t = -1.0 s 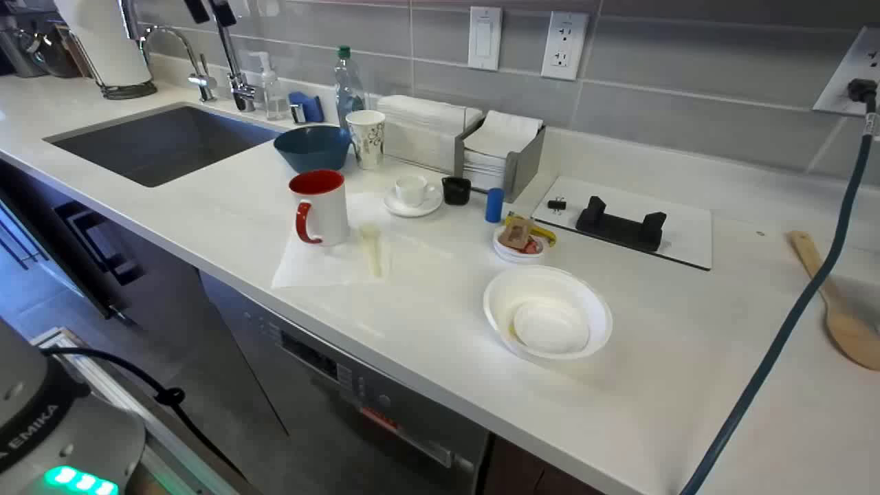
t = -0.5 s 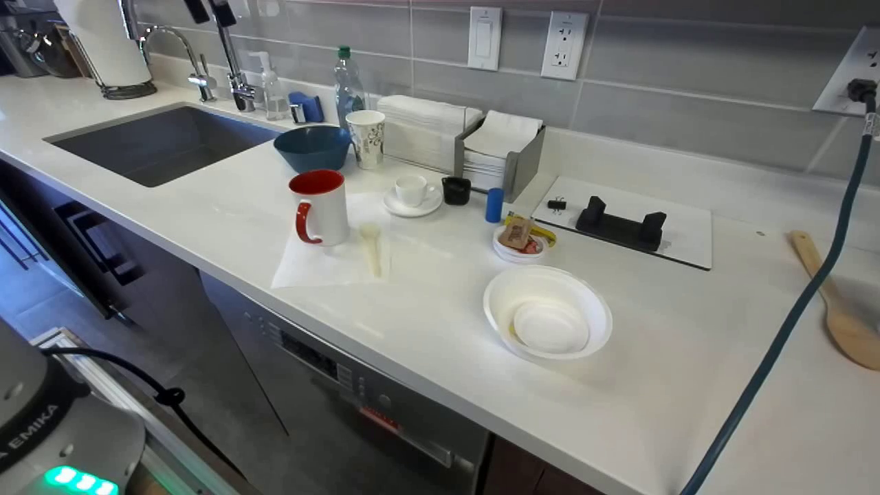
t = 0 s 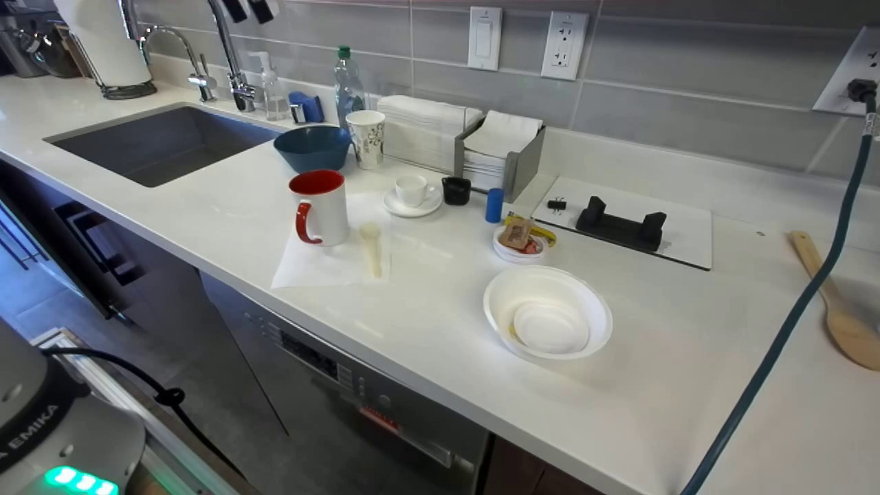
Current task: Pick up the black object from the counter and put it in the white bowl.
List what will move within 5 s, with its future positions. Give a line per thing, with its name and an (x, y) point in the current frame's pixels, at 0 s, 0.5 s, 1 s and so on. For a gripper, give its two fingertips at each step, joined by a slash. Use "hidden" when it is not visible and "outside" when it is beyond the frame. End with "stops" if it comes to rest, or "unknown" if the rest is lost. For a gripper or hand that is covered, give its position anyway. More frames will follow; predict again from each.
small black cup: (457, 191) (457, 191) (457, 191) (457, 191) (457, 191) (457, 191) (457, 191) (457, 191) (458, 190) (462, 175) (466, 147)
gripper: (268, 19)/(245, 19) (347, 73)/(325, 61) (398, 129)/(378, 110) (422, 143)/(403, 126) (434, 148)/(414, 131) (457, 180)/(439, 161) (460, 187)/(442, 170) (467, 197)/(449, 181) (465, 200)/(455, 189) (471, 184)/(465, 179) (472, 155)/(467, 150)

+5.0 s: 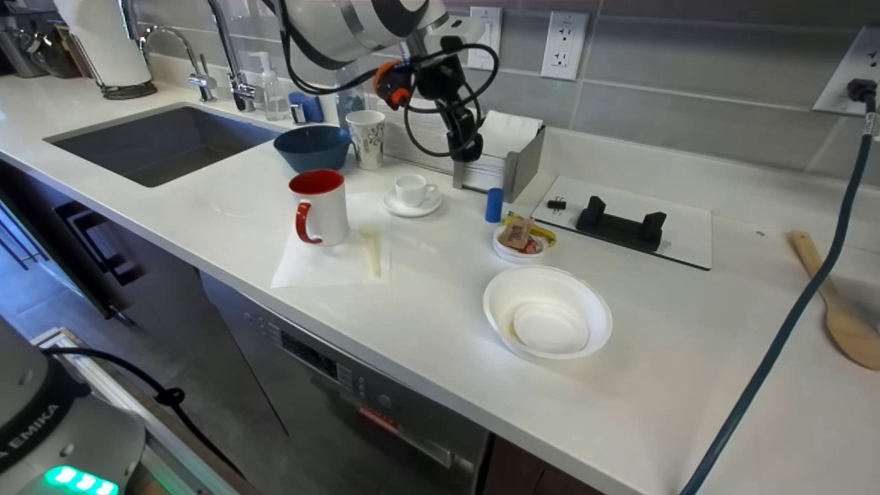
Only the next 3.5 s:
small black cup: (466, 147) (490, 143) (514, 169) (525, 235) (536, 271) (534, 281) (532, 291) (531, 301)
gripper: (472, 155)/(467, 150) (500, 150)/(495, 144) (520, 183)/(517, 176) (528, 253)/(528, 242) (539, 288)/(542, 272) (545, 256)/(548, 223) (481, 156)/(471, 130) (399, 118)/(382, 91)

